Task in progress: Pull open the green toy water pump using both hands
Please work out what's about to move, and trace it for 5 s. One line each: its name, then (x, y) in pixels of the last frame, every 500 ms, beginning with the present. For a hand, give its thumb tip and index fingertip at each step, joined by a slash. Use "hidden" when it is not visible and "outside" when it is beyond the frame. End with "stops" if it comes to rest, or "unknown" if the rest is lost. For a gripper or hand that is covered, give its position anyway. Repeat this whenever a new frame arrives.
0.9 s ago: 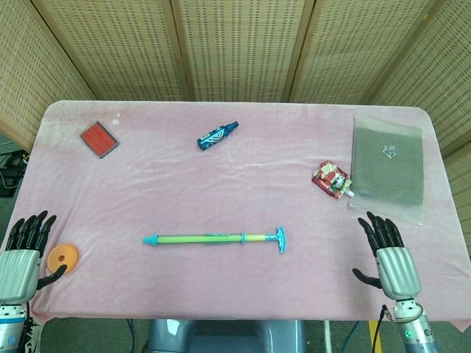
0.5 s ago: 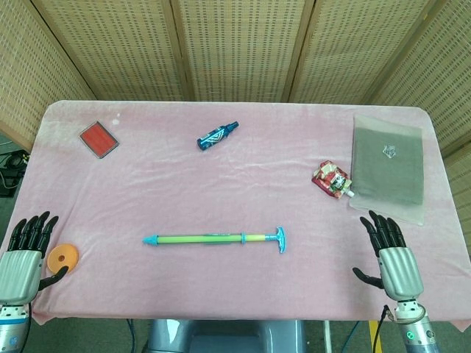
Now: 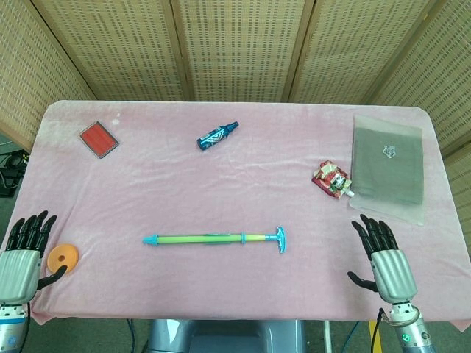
green toy water pump: (214, 239) (214, 239) (214, 239) (214, 239) (214, 239) (214, 239) (214, 240) (213, 222) (212, 213) (207, 212) (201, 211)
left robot hand: (66, 267)/(55, 216) (64, 265)/(53, 215) (64, 265)/(53, 215) (65, 265)/(54, 215) (63, 263)/(52, 213) (63, 263)/(53, 213) (66, 263)/(57, 213) (70, 262)/(61, 212) (89, 237)/(89, 198) (117, 223)/(121, 195) (139, 219)/(145, 195)
right robot hand: (349, 273)/(352, 222) (327, 261)/(325, 213) (284, 263)/(280, 239) (264, 260)/(260, 244) (260, 252)/(256, 235) (263, 246)/(259, 231) (263, 243)/(262, 233) (266, 226)/(265, 216) (266, 218)/(265, 208) (261, 218)/(261, 208) (256, 217)/(255, 207)

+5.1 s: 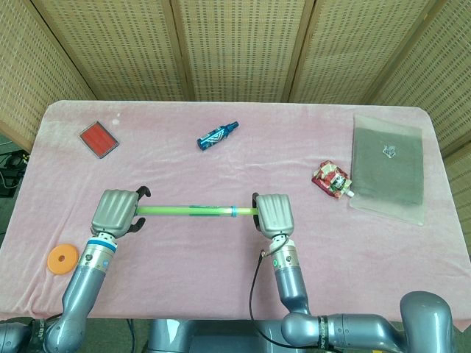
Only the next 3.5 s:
green toy water pump: (200, 211) (200, 210) (201, 210) (197, 209) (194, 205) (196, 204) (210, 210) (216, 213)
left robot hand: (144, 219)/(149, 196) (148, 221)/(153, 200) (150, 216)/(155, 203) (134, 217)/(138, 204) (111, 216)/(114, 204) (106, 215)/(110, 203) (112, 225)/(117, 188) (119, 238)/(124, 190)
right robot hand: (255, 216)/(254, 207) (255, 216)/(254, 207) (256, 215)/(255, 205) (263, 213)/(262, 204) (282, 205)/(281, 196) (291, 201)/(291, 193) (297, 216)/(296, 189) (300, 232)/(299, 186)

